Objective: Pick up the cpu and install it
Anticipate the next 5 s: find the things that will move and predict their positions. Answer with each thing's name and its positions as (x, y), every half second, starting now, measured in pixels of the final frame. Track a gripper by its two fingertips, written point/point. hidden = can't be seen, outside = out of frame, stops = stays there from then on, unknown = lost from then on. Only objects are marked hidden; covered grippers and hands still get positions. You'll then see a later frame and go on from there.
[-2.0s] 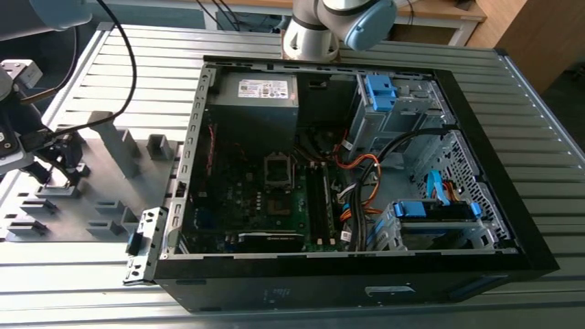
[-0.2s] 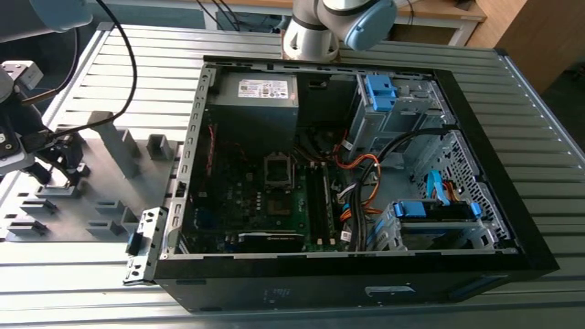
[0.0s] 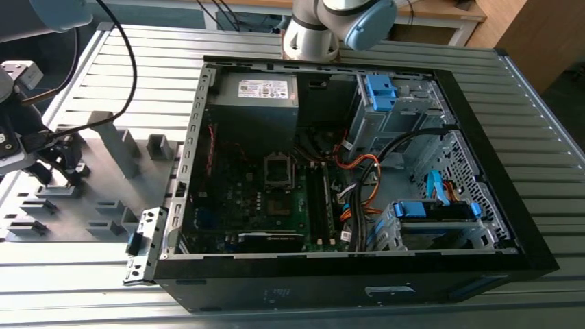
silver square CPU: (58, 184) (58, 184) (58, 183) (57, 182) (56, 180) (56, 180) (55, 179) (54, 177) (52, 174) (48, 169) (44, 164)
gripper: (82, 186)/(57, 187) (81, 186)/(58, 187) (81, 186)/(58, 187) (80, 185)/(57, 186) (79, 184)/(56, 185) (79, 184)/(56, 185) (79, 184)/(56, 185) (78, 183)/(55, 184) (75, 180)/(52, 181) (71, 176)/(48, 177) (67, 170)/(43, 171)

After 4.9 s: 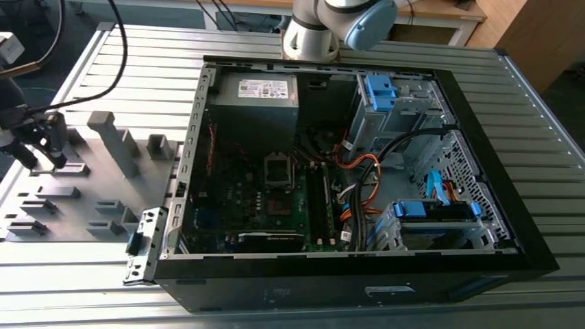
silver square CPU: (44, 164) (42, 163) (41, 161) (39, 159) (39, 158) (37, 156) (31, 150) (23, 143) (15, 134) (6, 125) (0, 117)
gripper: (68, 171)/(44, 173) (64, 167)/(39, 168) (64, 167)/(39, 168) (64, 167)/(39, 168) (64, 166)/(39, 168) (61, 164)/(36, 165) (56, 158)/(30, 159) (49, 151)/(23, 152) (42, 143)/(15, 144) (34, 134)/(5, 135) (27, 126)/outside

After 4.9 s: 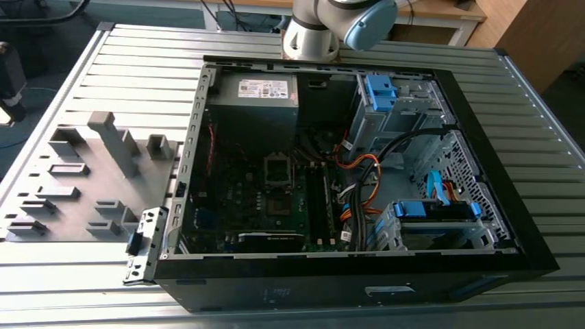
silver square CPU: (0, 117) hidden hidden hidden hidden (5, 108) (20, 109) (34, 110) (50, 112) (65, 113) (82, 114)
gripper: (28, 128)/outside (22, 121)/outside (19, 118)/outside (19, 118)/outside (24, 118)/outside (35, 119)/(4, 120) (48, 120)/(18, 121) (62, 121)/(32, 121) (77, 121)/(47, 122) (92, 122)/(62, 123) (108, 123)/(78, 124)

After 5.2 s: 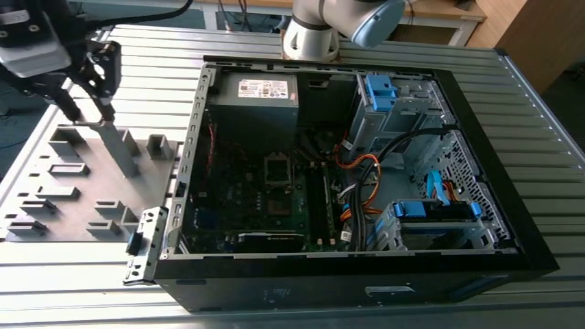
silver square CPU: (89, 114) (103, 115) (116, 116) (130, 117) (138, 118) (139, 116) (143, 116) (152, 118) (162, 119) (175, 121) (187, 123)
gripper: (114, 124)/(84, 124) (127, 124)/(98, 125) (140, 125)/(110, 125) (154, 125)/(124, 126) (161, 126)/(132, 127) (161, 124)/(131, 125) (165, 124)/(135, 125) (175, 125)/(145, 126) (185, 127)/(155, 128) (197, 129)/(167, 129) (209, 130)/(180, 131)

